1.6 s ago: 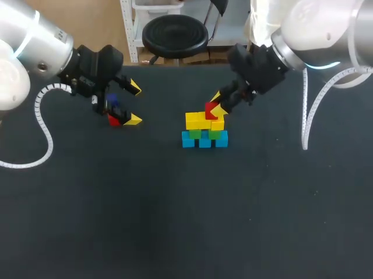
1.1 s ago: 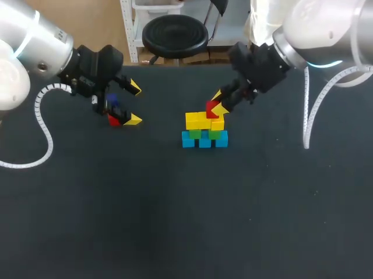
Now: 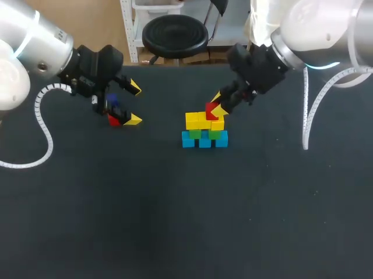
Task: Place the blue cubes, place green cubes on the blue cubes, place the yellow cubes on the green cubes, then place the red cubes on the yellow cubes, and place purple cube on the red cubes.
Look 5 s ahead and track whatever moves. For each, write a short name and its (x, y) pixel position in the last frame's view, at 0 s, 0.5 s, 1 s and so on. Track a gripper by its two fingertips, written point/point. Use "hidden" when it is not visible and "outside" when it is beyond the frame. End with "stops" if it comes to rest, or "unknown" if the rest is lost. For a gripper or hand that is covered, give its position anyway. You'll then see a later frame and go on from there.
robot's right gripper: (214, 114)/(214, 106) (214, 114)/(214, 105) (216, 118)/(216, 96) (229, 110)/(229, 101) (229, 113)/(229, 113) (224, 111)/(224, 110) stops

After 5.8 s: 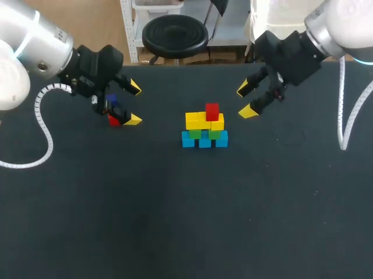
robot's left gripper: (138, 93)/(138, 120) (138, 93)/(138, 120) (136, 88)/(137, 116) (112, 98)/(114, 124) (111, 95)/(114, 120) (101, 94)/(103, 115) (100, 101)/(104, 120) (101, 105)/(104, 124) (105, 103)/(109, 124) (107, 104)/(111, 124) (108, 112)/(111, 126)
robot's right gripper: (242, 114)/(241, 95) (256, 122)/(252, 97) stops

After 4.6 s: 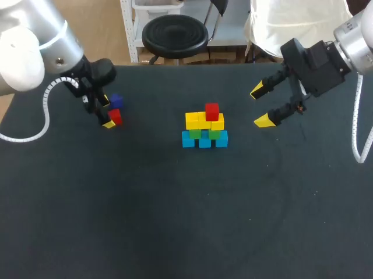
red cube: (115, 117) (115, 117) (116, 117) (117, 115) (127, 110) (135, 109) (135, 111) (156, 119) (174, 115) (174, 113) (184, 108)
robot's left gripper: (107, 105)/(111, 125) (108, 113)/(110, 125) (110, 110)/(113, 123) (113, 113)/(114, 120) (123, 105)/(123, 113) (133, 104)/(131, 113) (132, 105)/(130, 114) (154, 117)/(154, 126) (170, 109)/(170, 118) (170, 108)/(169, 117) (179, 103)/(179, 112)

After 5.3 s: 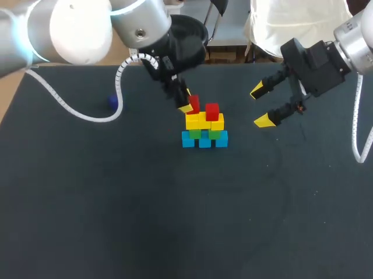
red cube: (192, 105) (194, 110) (196, 113) (198, 113) stops
robot's left gripper: (187, 100)/(188, 109) (189, 107)/(190, 115) (191, 109)/(192, 118) (194, 108)/(194, 117) stops

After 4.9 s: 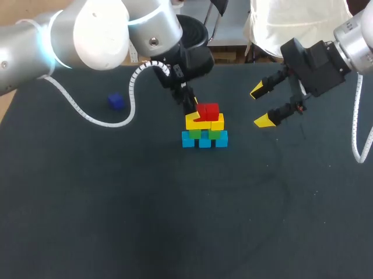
robot's left gripper: (195, 108)/(196, 116) (193, 99)/(196, 121) (179, 98)/(180, 110) (147, 88)/(150, 108) (148, 82)/(151, 106) (140, 72)/(147, 96) (106, 56)/(121, 79) (96, 61)/(109, 88) (99, 67)/(114, 91) (83, 79)/(99, 97) (100, 86)/(112, 107)

